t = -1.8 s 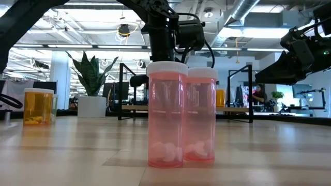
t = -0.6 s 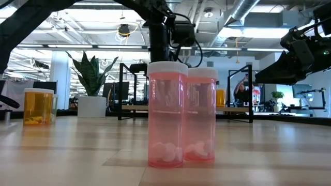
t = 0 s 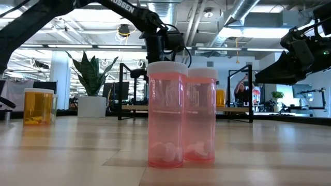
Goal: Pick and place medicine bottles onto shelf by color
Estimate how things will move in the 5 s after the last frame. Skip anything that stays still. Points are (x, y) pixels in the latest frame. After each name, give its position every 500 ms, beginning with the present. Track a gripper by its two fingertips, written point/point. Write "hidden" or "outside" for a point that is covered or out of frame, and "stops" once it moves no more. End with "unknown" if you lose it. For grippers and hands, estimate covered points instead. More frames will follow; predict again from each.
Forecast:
robot's left gripper: (158, 96)/(162, 96) (160, 95)/(164, 94) (158, 95)/(162, 95) (158, 94)/(162, 94) (157, 94)/(162, 94) (158, 97)/(162, 97) (158, 97)/(163, 97) (158, 97)/(163, 97) (157, 97)/(164, 97) (156, 91)/(167, 92) (163, 76)/(176, 76)

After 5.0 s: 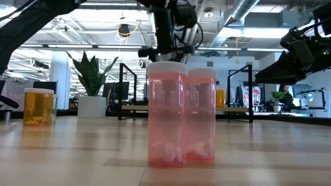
small translucent green pill bottle: (52, 109) (52, 109) (52, 109) (52, 109) (52, 109) (52, 109) (52, 109) (52, 109) (52, 109) (62, 106) (75, 102)
robot's left gripper: (164, 75)/(176, 75) (147, 64)/(164, 65) (100, 59)/(116, 62) (22, 52)/(44, 56) (40, 57)/(59, 58) (44, 70)/(60, 73) (46, 91)/(62, 92) (45, 96)/(66, 96) (44, 102)/(62, 103) (54, 103)/(64, 103) (89, 91)/(96, 90)

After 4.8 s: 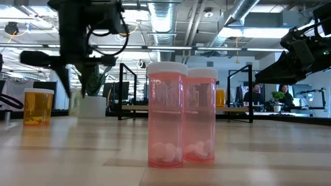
robot's left gripper: (73, 98)/(80, 97) (110, 89)/(116, 88) (143, 83)/(149, 83) (160, 87)/(165, 87) (173, 85)/(178, 84) (176, 89)/(181, 89) (174, 91)/(178, 91) (174, 92)/(178, 91) (173, 92)/(178, 91) (173, 94)/(178, 94) (172, 99)/(178, 99)

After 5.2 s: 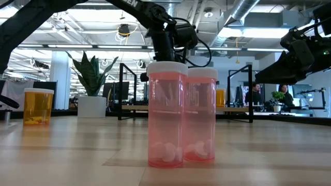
robot's left gripper: (171, 100)/(177, 99) (156, 78)/(164, 77) (124, 51)/(128, 51) (104, 65)/(108, 63) (104, 73)/(107, 70) stops
robot's right gripper: (255, 77)/(256, 81) (255, 77)/(256, 81) (255, 77)/(256, 81) (255, 77)/(256, 81) (255, 77)/(256, 81) (257, 80)/(256, 82) (255, 77)/(255, 80) (248, 29)/(248, 44) (237, 27)/(239, 43) (208, 16)/(212, 33) (190, 34)/(199, 49)

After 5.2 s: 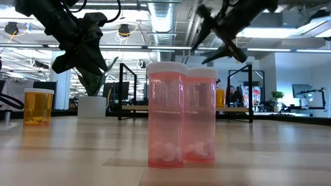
robot's right gripper: (190, 50)/(201, 63) (179, 71)/(192, 78) (172, 77)/(186, 82) (171, 80)/(189, 85) (171, 87)/(190, 91) (169, 92)/(186, 96) (170, 93)/(185, 96) (173, 93)/(183, 96) (180, 95)/(187, 96) (191, 95)/(199, 96) (195, 94)/(203, 95)

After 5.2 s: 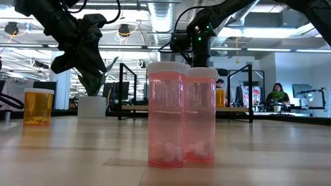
robot's right gripper: (195, 95)/(203, 96) (193, 94)/(201, 95) (192, 94)/(200, 94) (193, 95)/(201, 95) (195, 97)/(202, 97) (192, 97)/(200, 97) (191, 97)/(202, 97) (192, 92)/(205, 91) (201, 71)/(213, 71) (234, 58)/(246, 56) outside

